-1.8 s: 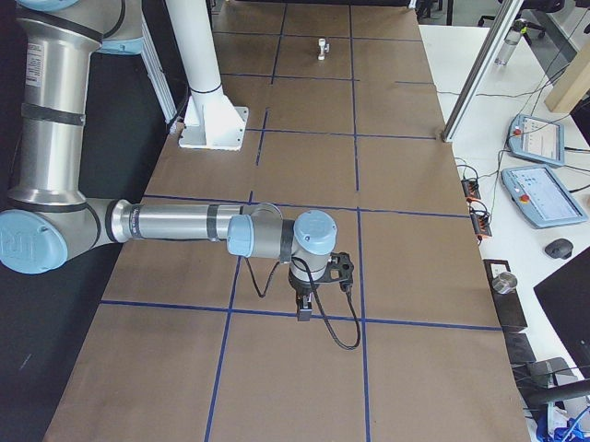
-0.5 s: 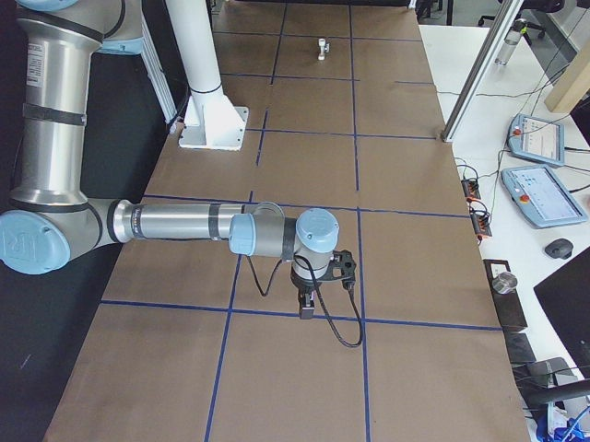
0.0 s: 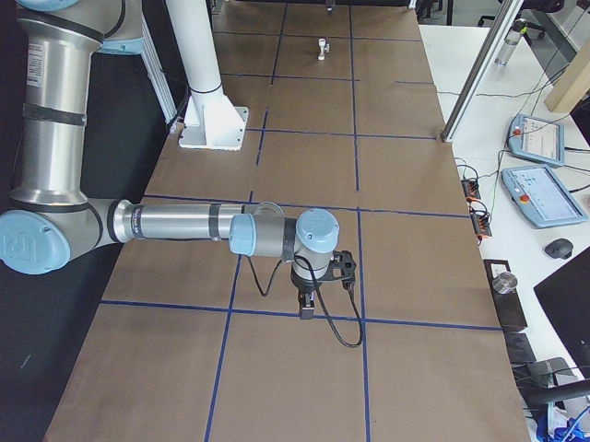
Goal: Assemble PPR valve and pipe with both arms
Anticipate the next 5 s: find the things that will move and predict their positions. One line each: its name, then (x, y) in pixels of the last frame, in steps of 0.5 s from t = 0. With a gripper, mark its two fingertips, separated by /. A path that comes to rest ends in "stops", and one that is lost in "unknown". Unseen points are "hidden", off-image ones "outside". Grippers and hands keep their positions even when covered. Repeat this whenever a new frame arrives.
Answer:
white PPR valve: (323, 49) (323, 49) (323, 49) (323, 49) (323, 49) (325, 49) (327, 56) (323, 79) (318, 102) (314, 118) (313, 120)
robot's left gripper: (332, 10)/(329, 17) (326, 31)/(325, 39) (323, 37)/(322, 46) (323, 39)/(321, 47) (322, 43)/(321, 47) (323, 43)/(323, 46) (329, 48)/(329, 51) (320, 74)/(321, 78) (317, 101)/(319, 106) (313, 113)/(315, 118) (312, 115)/(314, 120)

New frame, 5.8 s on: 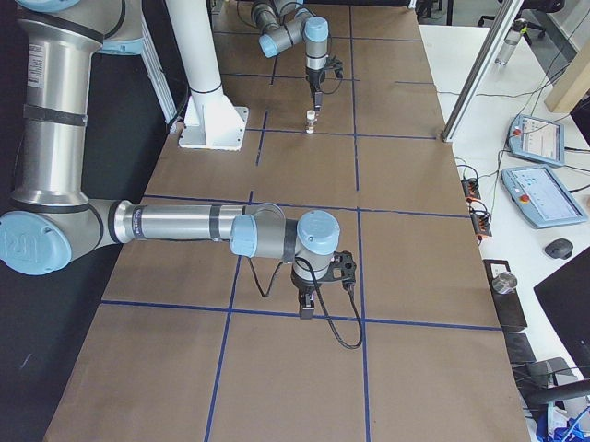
small chrome pipe fitting: hidden hidden (310, 251) (310, 251) (310, 251) (310, 251) (310, 251) (310, 251) (310, 251) (310, 250) (316, 237)
robot's left gripper: (314, 98)/(317, 111) (328, 64)/(325, 75) (346, 21)/(338, 30) outside/(333, 1) outside stops
robot's right gripper: (302, 280)/(304, 311) (308, 273)/(312, 304) (318, 259)/(324, 289) (333, 218)/(334, 245) (328, 190)/(326, 214) (317, 200)/(315, 224) (309, 222)/(304, 245) (314, 228)/(308, 250) (311, 235)/(306, 255) (310, 239)/(306, 255) (311, 237)/(310, 243)

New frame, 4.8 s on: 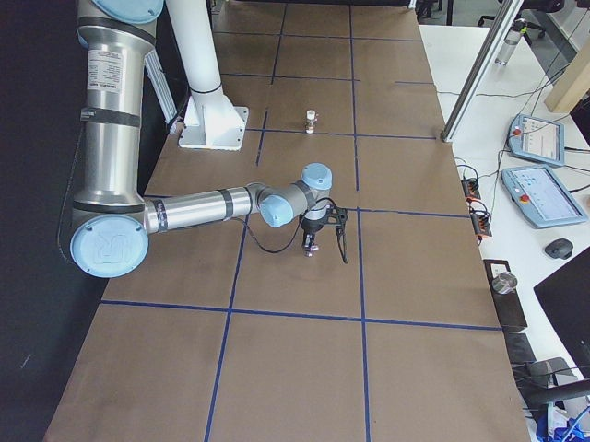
small chrome pipe fitting: (311, 250) (326, 211) (335, 175) (334, 145) (333, 122) (332, 102) (325, 104) (318, 105) (315, 106) stops
robot's right gripper: (309, 242)/(308, 249) (320, 212)/(318, 218) (336, 166)/(334, 172) (335, 136)/(332, 141) (331, 115)/(326, 119) (332, 98)/(327, 101) (323, 102)/(318, 104) (319, 101)/(314, 104) (317, 101)/(311, 103) (315, 103)/(310, 105) (312, 105)/(307, 107)

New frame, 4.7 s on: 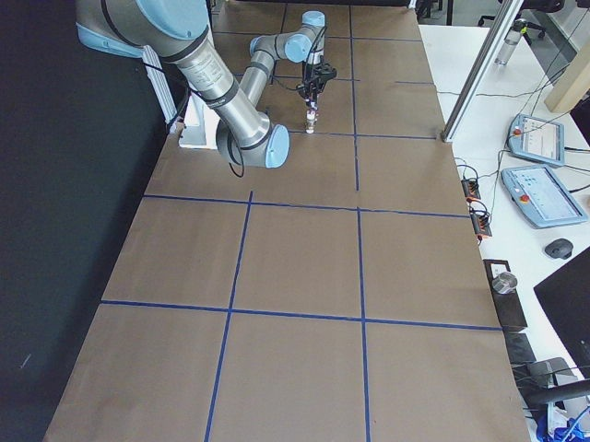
robot's right gripper: (314, 104)/(309, 106) (312, 104)/(307, 107) (312, 106)/(307, 108) (310, 107)/(305, 110) (313, 106)/(302, 111) (317, 100)/(302, 108) (337, 103)/(326, 114) (363, 139)/(358, 155) (362, 205)/(368, 230) (323, 271)/(331, 303) (304, 288)/(308, 322)

